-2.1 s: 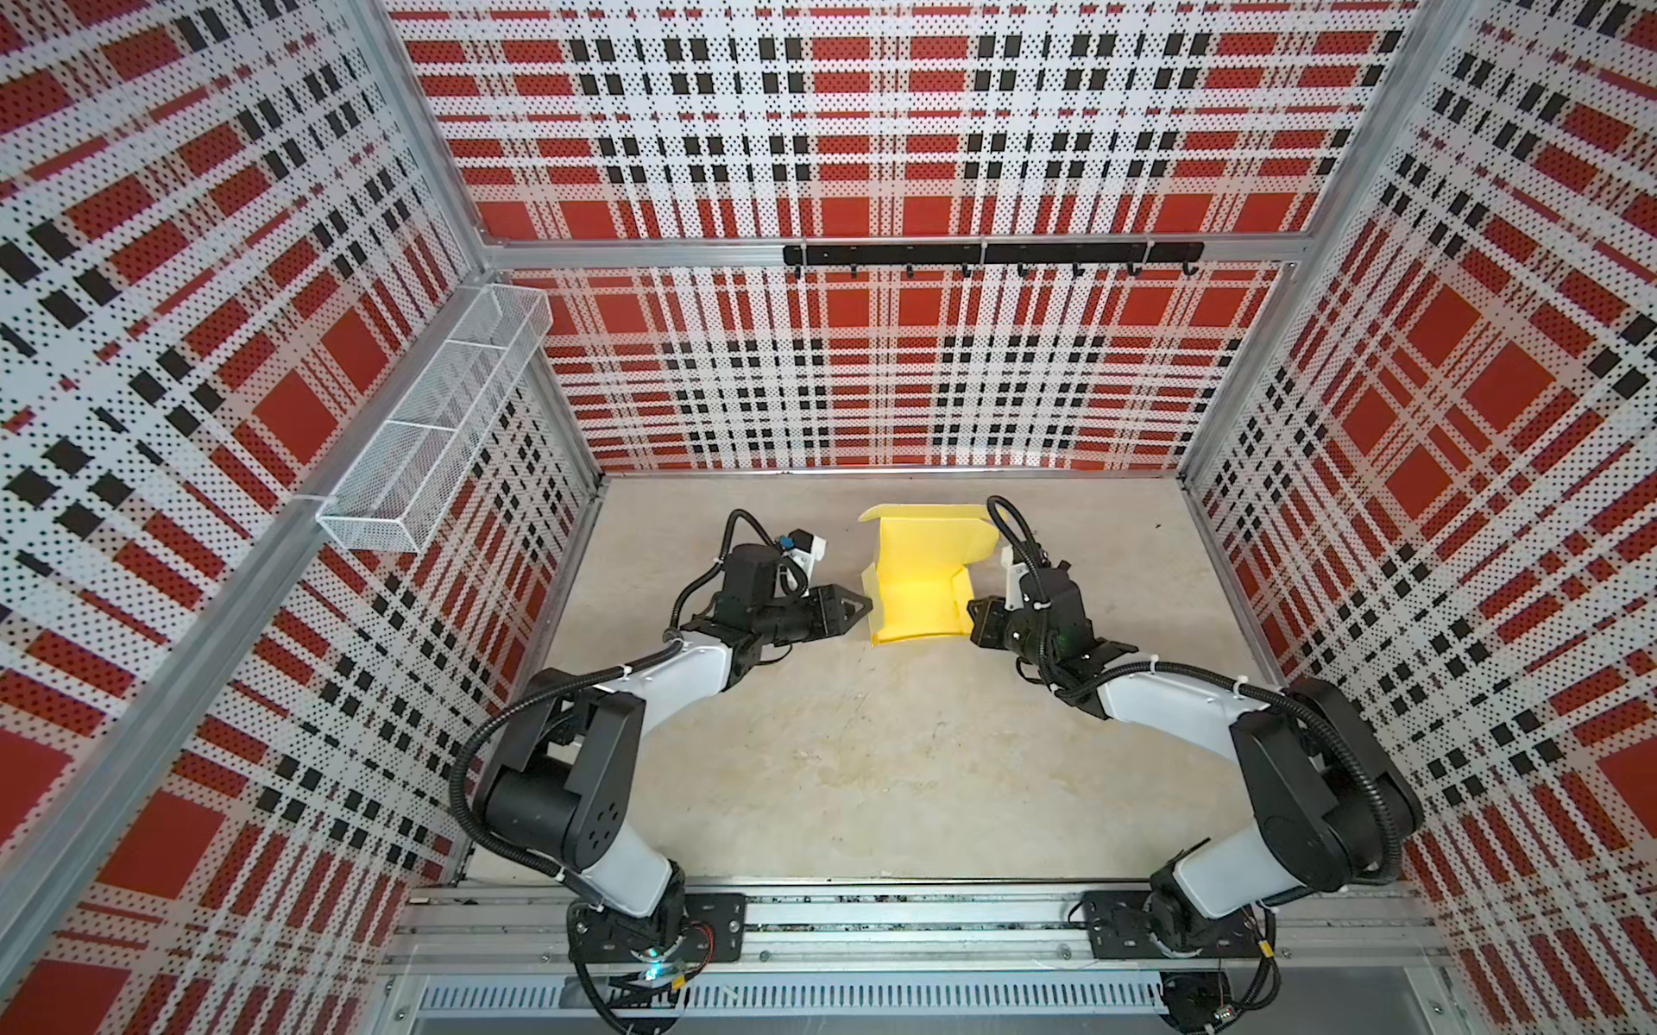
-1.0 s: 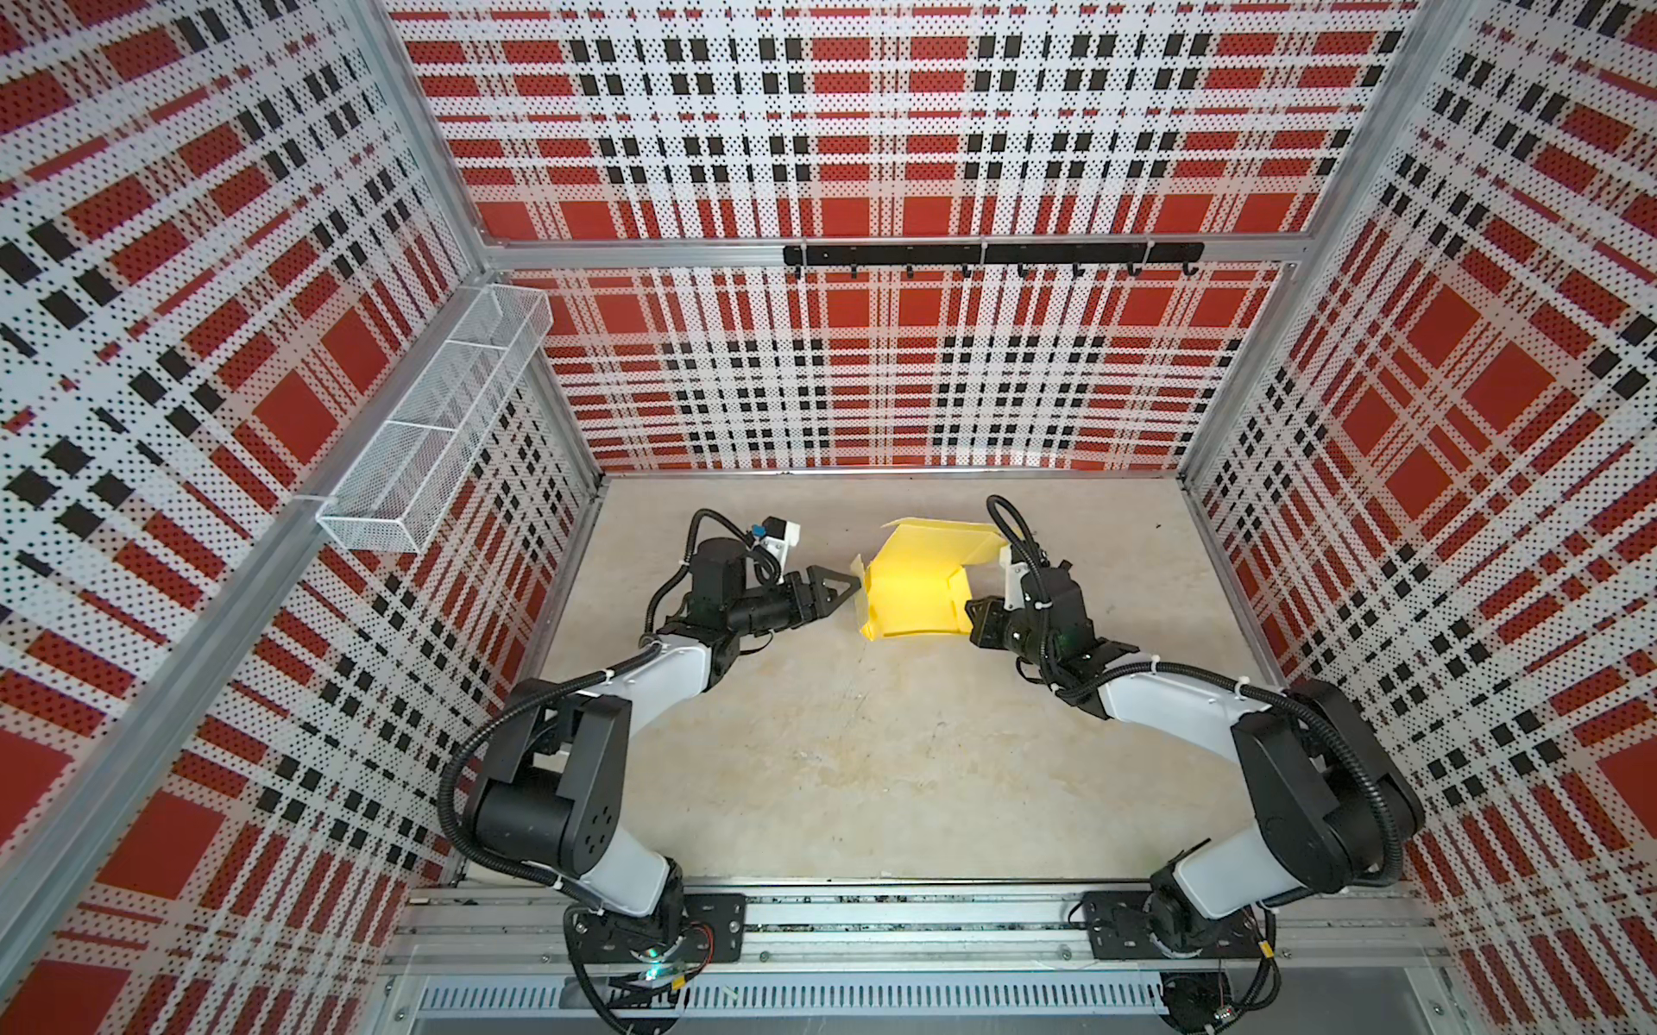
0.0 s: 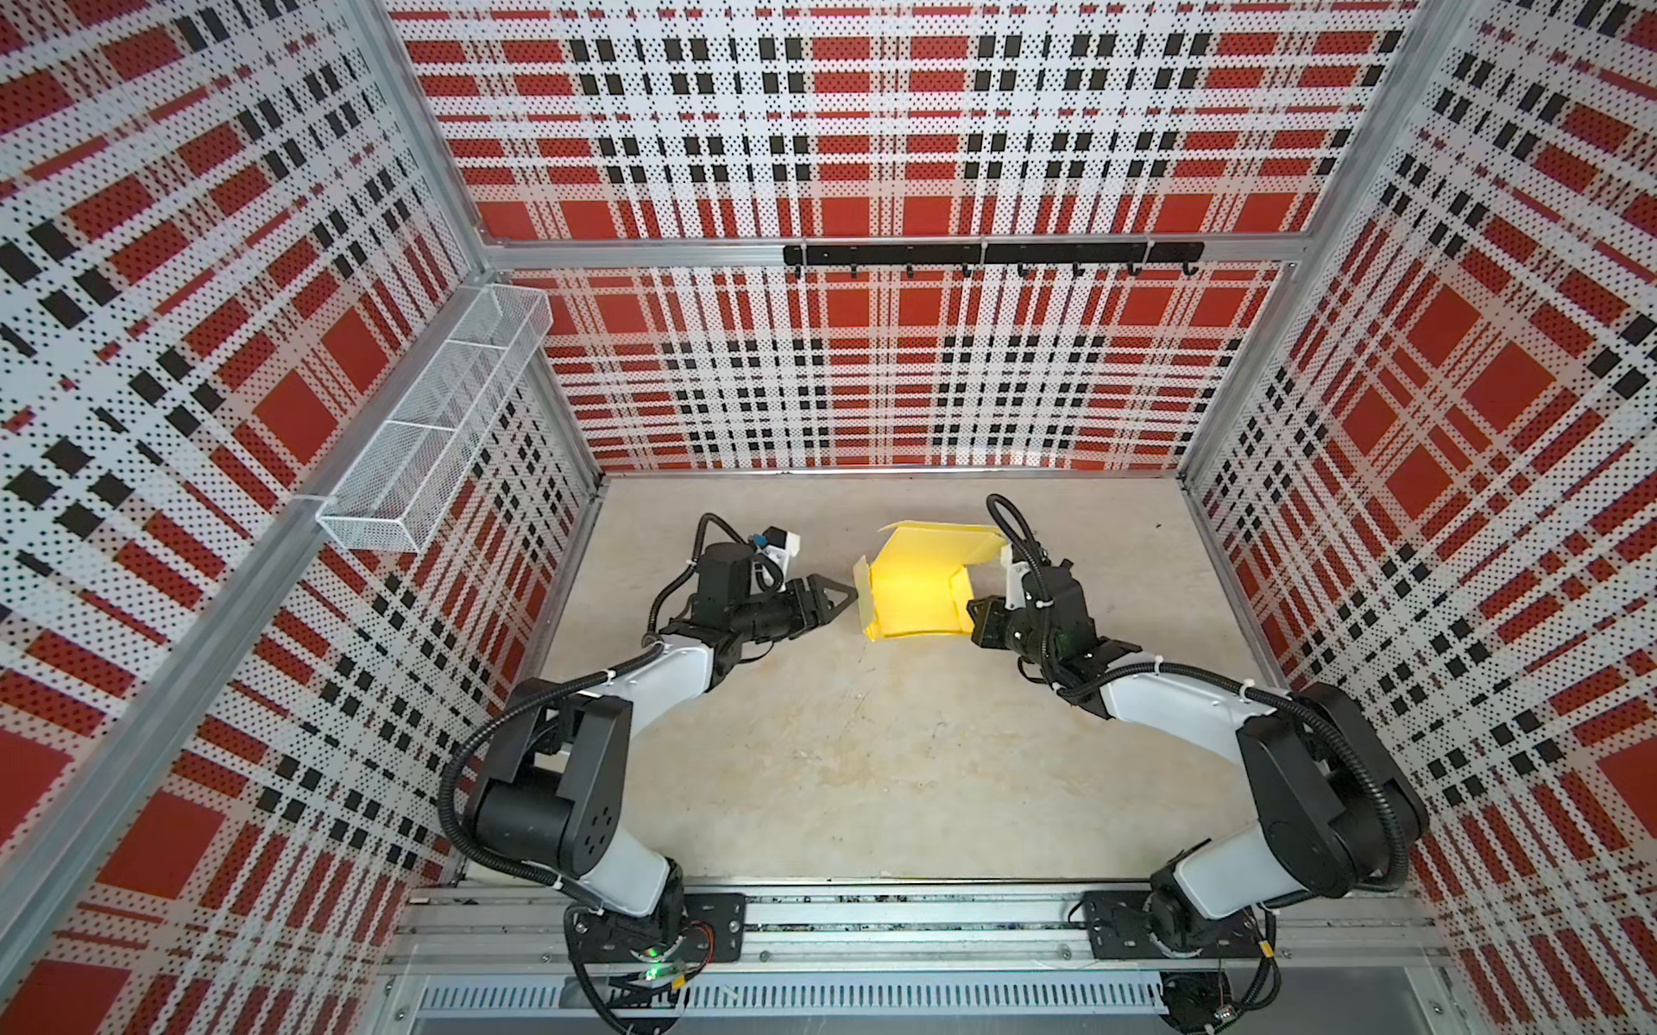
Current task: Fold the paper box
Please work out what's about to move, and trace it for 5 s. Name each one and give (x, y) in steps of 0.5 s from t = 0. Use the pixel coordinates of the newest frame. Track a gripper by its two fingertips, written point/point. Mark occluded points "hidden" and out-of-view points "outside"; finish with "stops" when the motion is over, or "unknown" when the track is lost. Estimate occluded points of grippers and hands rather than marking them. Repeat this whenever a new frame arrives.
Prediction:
robot's left gripper: (832, 603)/(853, 593) (834, 590)/(854, 581) (836, 595)/(851, 588) (842, 609)/(859, 603) (851, 615)/(868, 608) (857, 613)/(879, 605) (860, 614)/(882, 605) (840, 605)/(861, 596) (844, 607)/(860, 597) (865, 619)/(877, 613) (875, 627)/(888, 622)

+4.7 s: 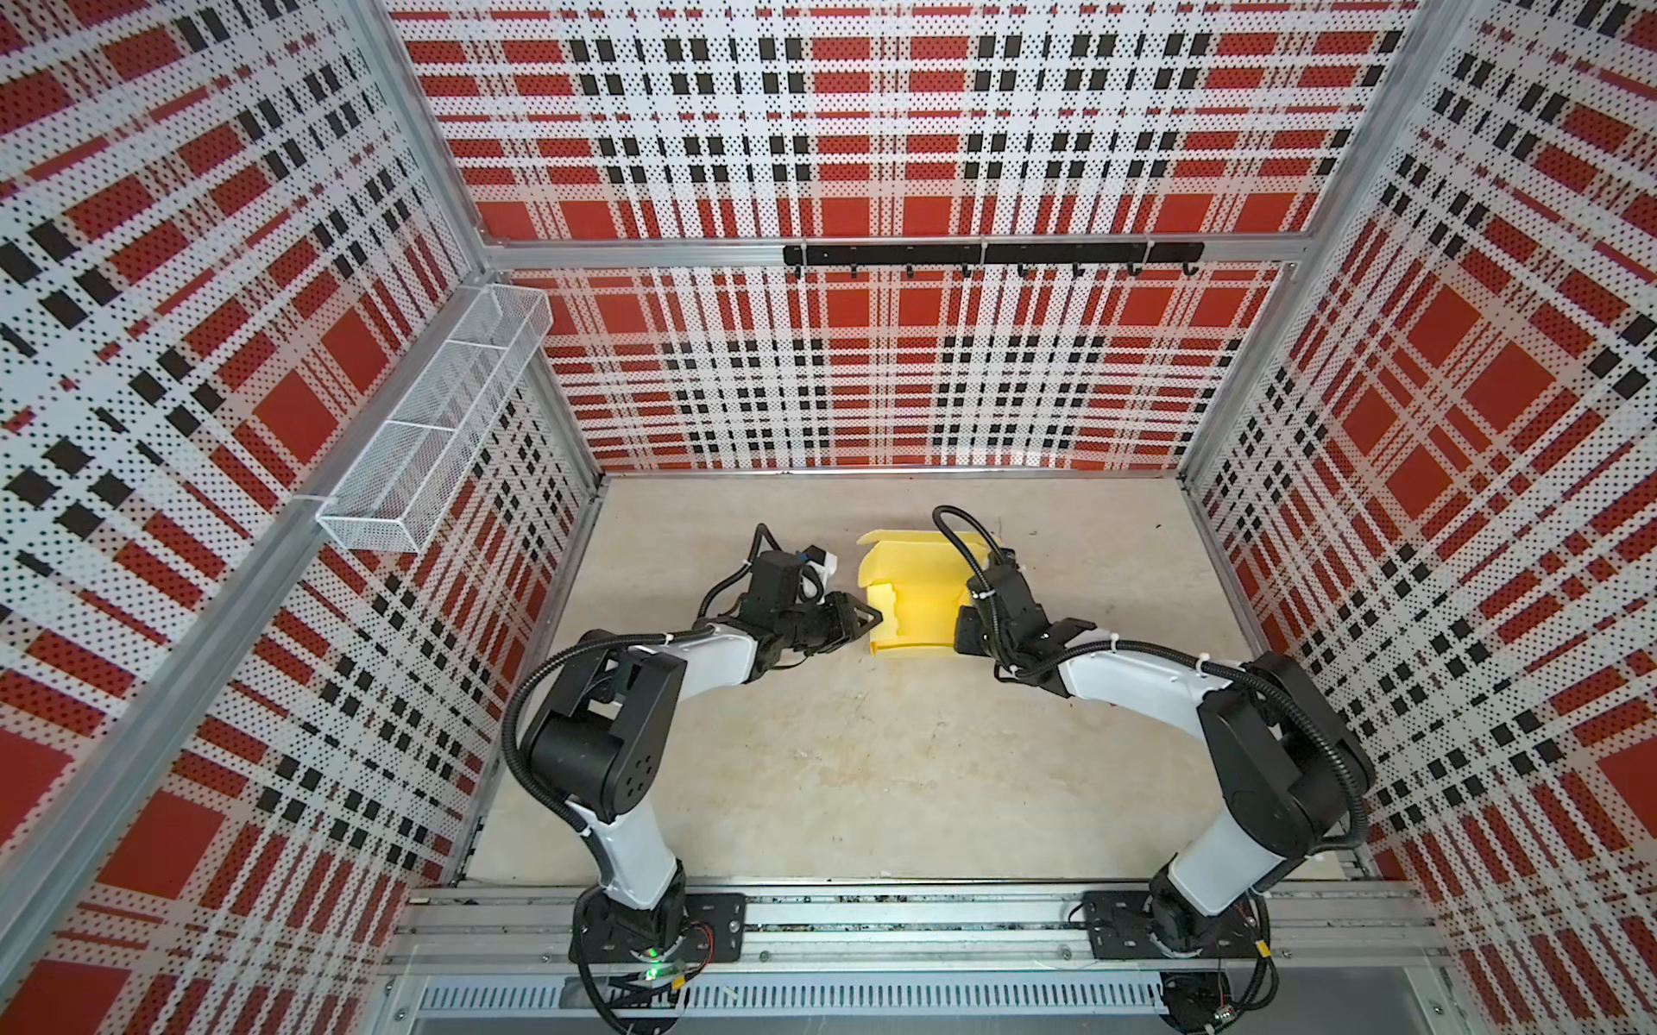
yellow paper box: (916, 590) (917, 600) (923, 600) (935, 598) (946, 598) (948, 598) (950, 598) (957, 607) (965, 616) stops
robot's right gripper: (970, 621)/(972, 621) (970, 633)/(972, 633) (972, 637)/(974, 637) (973, 640)/(976, 640) (973, 640)/(976, 641) (972, 640)/(975, 641) (952, 638)/(980, 646) (991, 658)/(1030, 671) (1055, 652)/(1078, 666) (996, 670)/(1020, 687) (993, 673)/(1014, 689)

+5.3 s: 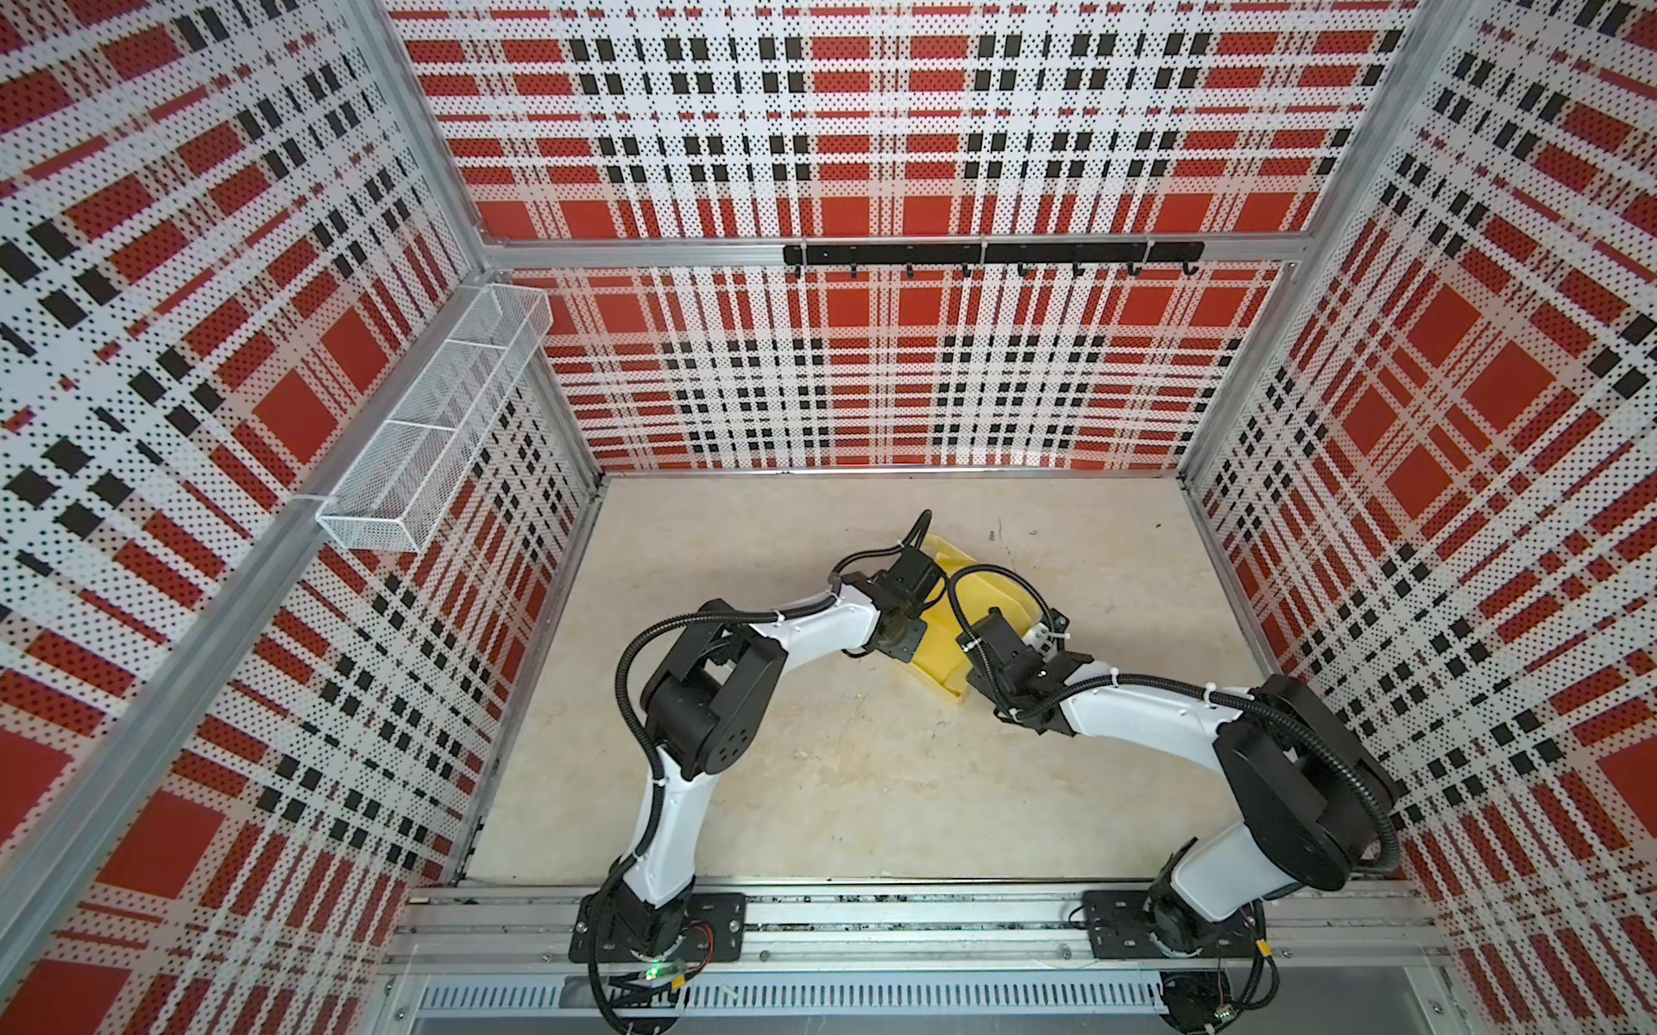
robot's right gripper: (989, 666)/(1008, 681) (978, 662)/(992, 672) (978, 665)/(980, 667) stops

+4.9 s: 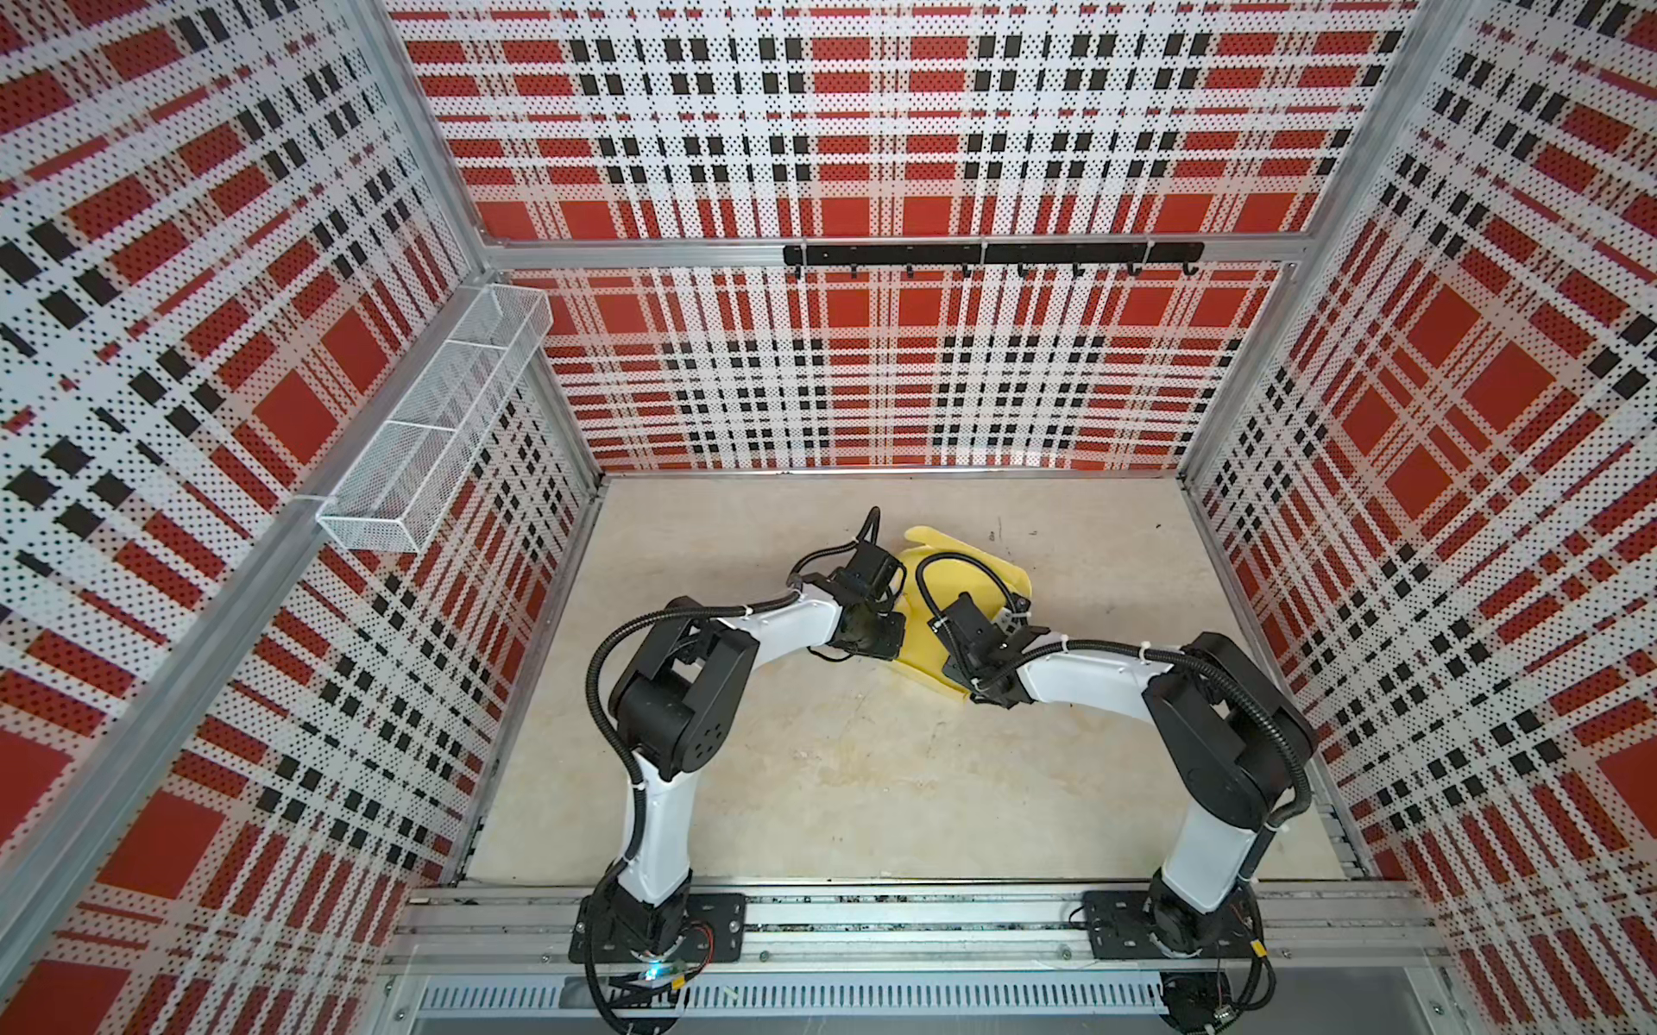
robot's left gripper: (883, 643)/(898, 646) (885, 628)/(910, 634) (894, 621)/(910, 625) (888, 634)/(894, 637) (884, 632)/(887, 633) (872, 619)/(894, 630) (853, 613)/(883, 625) (849, 615)/(883, 635) (830, 604)/(877, 637) (792, 587)/(842, 613) (770, 582)/(823, 604)
robot's right gripper: (976, 666)/(978, 667) (976, 664)/(977, 665) (977, 664)/(979, 665) (976, 666)/(978, 667) (973, 665)/(975, 666) (973, 665)/(976, 666) (961, 653)/(984, 666) (987, 655)/(1021, 674) (1048, 652)/(1092, 673) (1103, 679)/(1150, 712) (1094, 684)/(1132, 714)

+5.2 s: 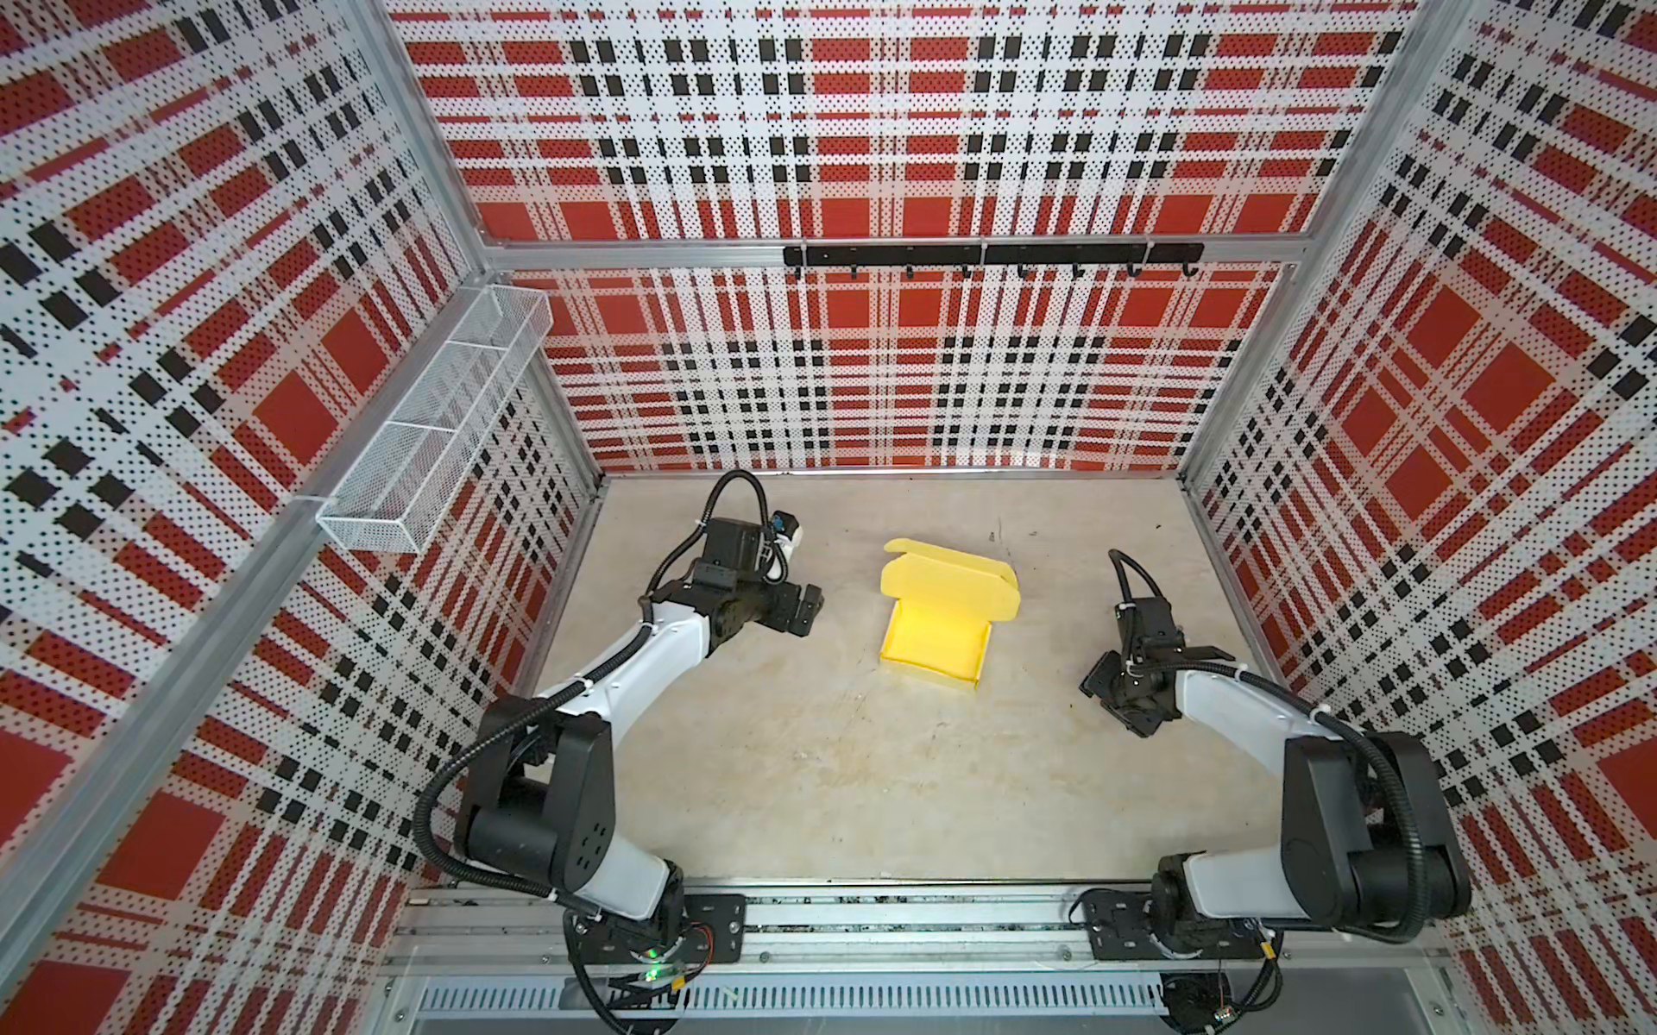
robot's right gripper: (1093, 687)/(1125, 712) (1096, 674)/(1122, 692) (1099, 676)/(1116, 688) (1100, 673)/(1116, 683) (1073, 667)/(1090, 676) (1037, 663)/(1054, 669) (1000, 642)/(1018, 645) (936, 628)/(955, 628) (926, 635)/(946, 634) (931, 627)/(953, 626) (974, 593)/(1016, 591)

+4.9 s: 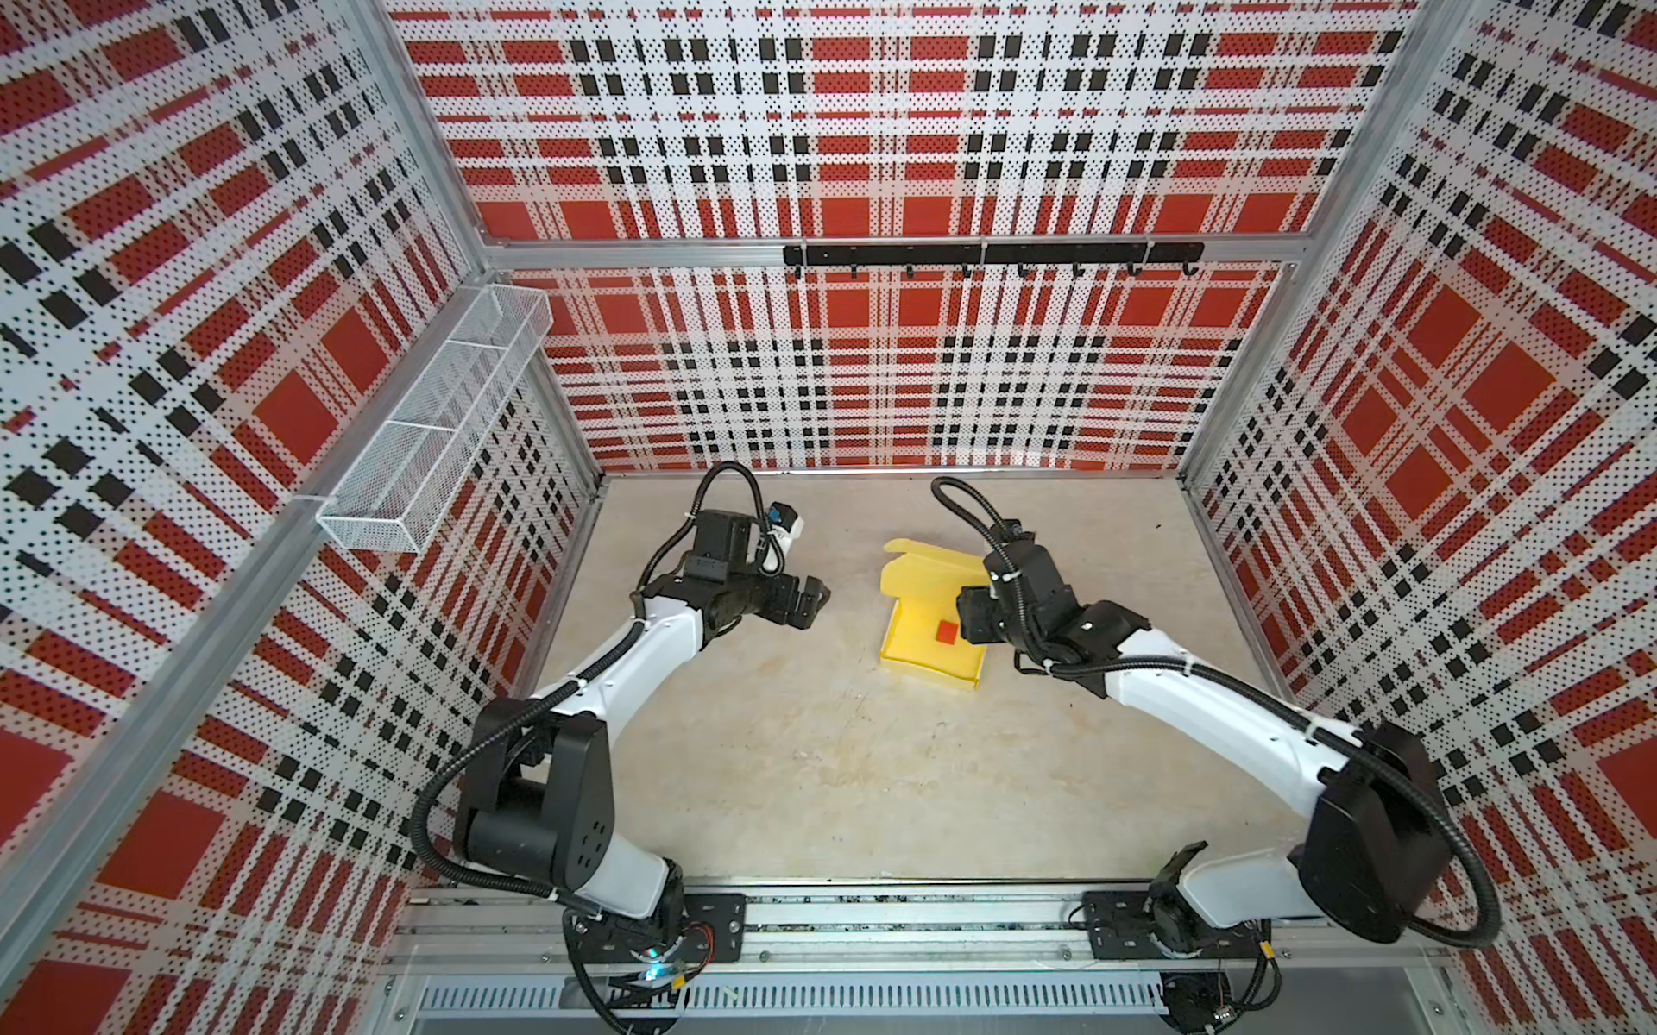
robot's left gripper: (775, 575)/(826, 595) (831, 549)/(870, 580) (866, 549)/(898, 576) (875, 557)/(895, 572) (886, 562)/(897, 570) (895, 567)/(900, 571) stops
robot's right gripper: (962, 599)/(998, 598) (1051, 553)/(1098, 559) (1034, 575)/(1066, 586) (1019, 587)/(1045, 597) (1012, 606)/(1037, 616) (1012, 612)/(1037, 622) (998, 620)/(1023, 626) (980, 656)/(1002, 649) (963, 655)/(983, 639) (1030, 622)/(1056, 611) (1025, 629)/(1053, 621)

